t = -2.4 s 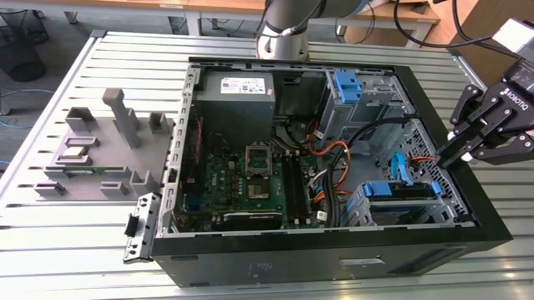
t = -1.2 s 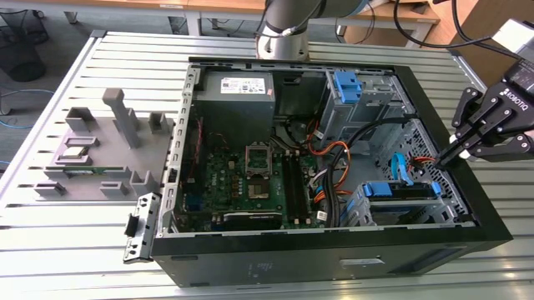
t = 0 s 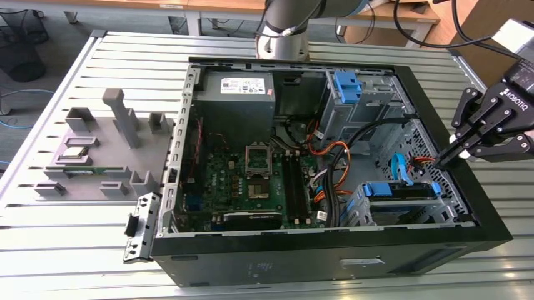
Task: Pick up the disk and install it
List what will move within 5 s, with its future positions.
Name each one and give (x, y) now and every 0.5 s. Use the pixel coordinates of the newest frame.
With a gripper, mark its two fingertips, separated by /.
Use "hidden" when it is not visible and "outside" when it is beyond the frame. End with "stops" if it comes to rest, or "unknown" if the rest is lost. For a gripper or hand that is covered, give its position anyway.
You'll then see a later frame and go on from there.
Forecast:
black power cable connector: (437, 163) (437, 163) (428, 163) (420, 163) stops
gripper: (444, 163)/(447, 166) (443, 162)/(446, 166) (434, 163)/(436, 166) (424, 163)/(426, 167) (426, 160)/(429, 164) stops

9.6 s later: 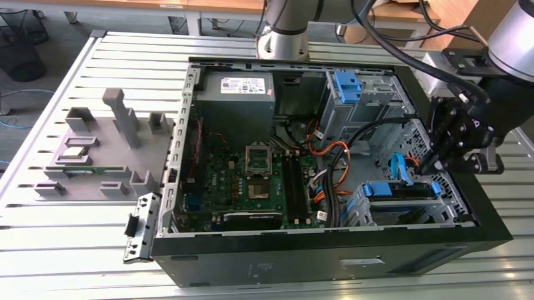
black power cable connector: (420, 170) (419, 172) (418, 174) (417, 176) (416, 177) stops
gripper: (426, 169)/(428, 173) (426, 171)/(428, 175) (426, 173)/(428, 178) (426, 174)/(428, 179) (426, 174)/(428, 179) (427, 177)/(429, 181) (425, 175)/(427, 179) (425, 176)/(427, 181) stops

